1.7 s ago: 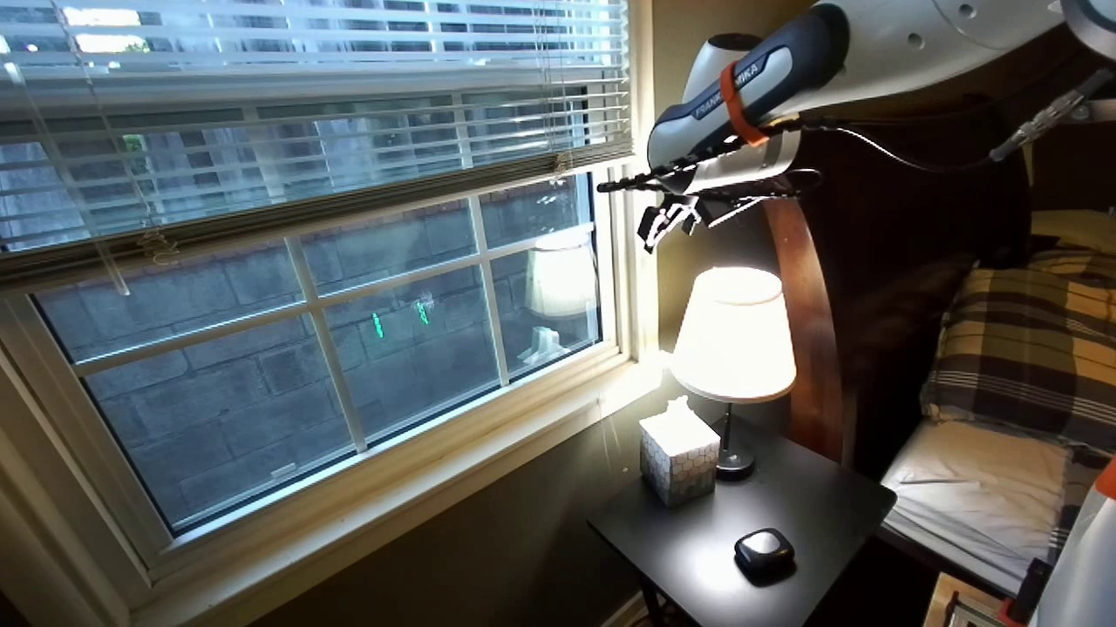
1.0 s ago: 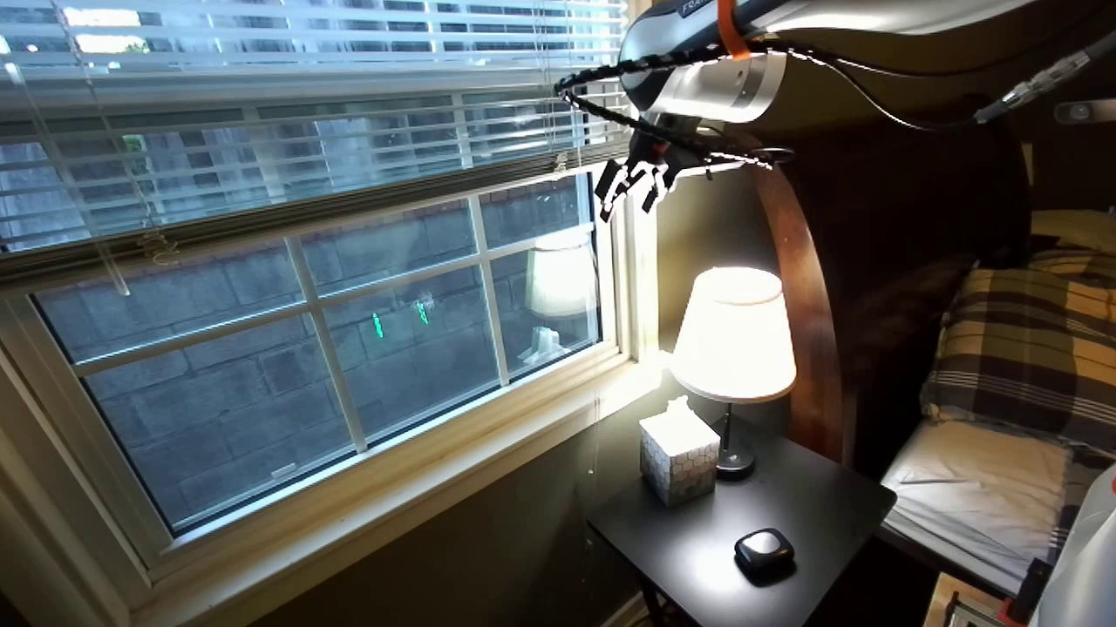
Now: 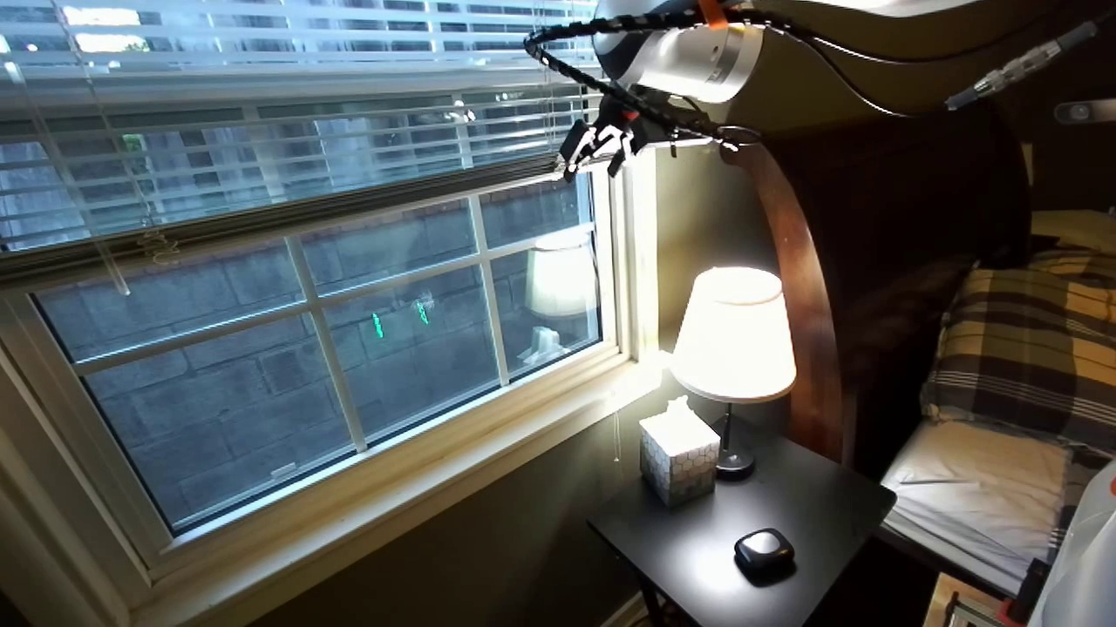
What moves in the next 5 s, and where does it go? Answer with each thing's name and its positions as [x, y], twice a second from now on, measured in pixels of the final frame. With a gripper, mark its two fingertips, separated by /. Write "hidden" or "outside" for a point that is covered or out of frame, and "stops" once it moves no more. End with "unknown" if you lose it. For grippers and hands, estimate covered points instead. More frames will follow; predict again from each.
gripper: [607, 171]/[567, 178] [572, 104]/[528, 108] [588, 59]/[540, 67] [589, 39]/[538, 44] [603, 16]/[549, 18] [603, 10]/[549, 12] [603, 10]/[549, 12] [603, 9]/[549, 11] outside outside outside

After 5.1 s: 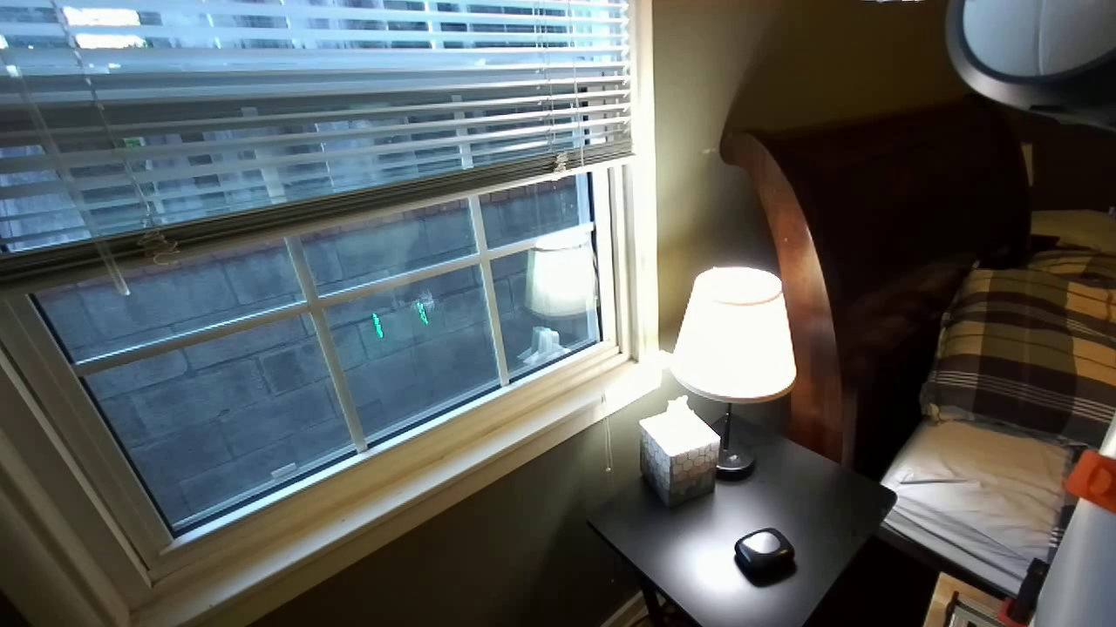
white slatted window blinds: [314, 108] [314, 108] [314, 108] [314, 106] [312, 95] [307, 70] [303, 51] [303, 47] [303, 42] [333, 12] hidden
thin white pull cord: [591, 239] [591, 239] [595, 239] [618, 236] [664, 225] [682, 222] [695, 219] [697, 219] [699, 218] [719, 213] [739, 210]
gripper: outside outside outside outside outside [693, 25]/[692, 25] [704, 50]/[703, 50] [702, 46]/[701, 46] [704, 57]/[703, 57] [728, 92]/[728, 93] [742, 132]/[741, 132]

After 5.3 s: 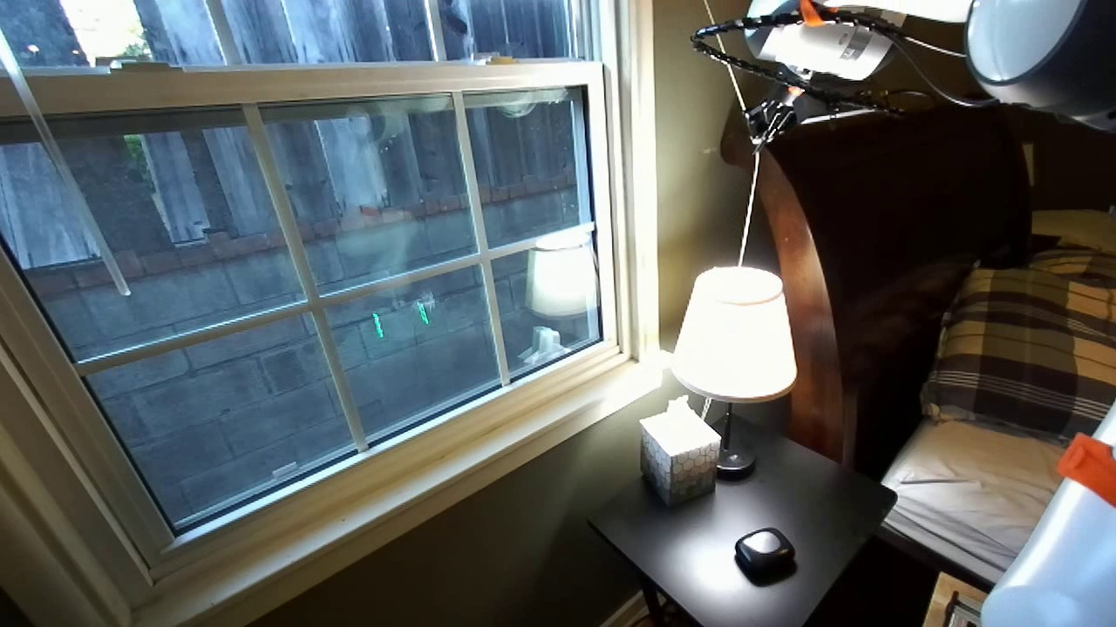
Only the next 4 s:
thin white pull cord: [750, 209] [766, 209] [775, 210] [772, 210] [762, 209] [755, 208] [674, 247] [611, 274] [596, 279]
gripper: [756, 150]/[755, 151] [771, 175]/[770, 176] [784, 189]/[783, 189] [771, 193]/[771, 193] [763, 191]/[762, 191] [758, 184]/[757, 184] [757, 174]/[748, 176] [762, 180]/[736, 184] [768, 159]/[736, 161]

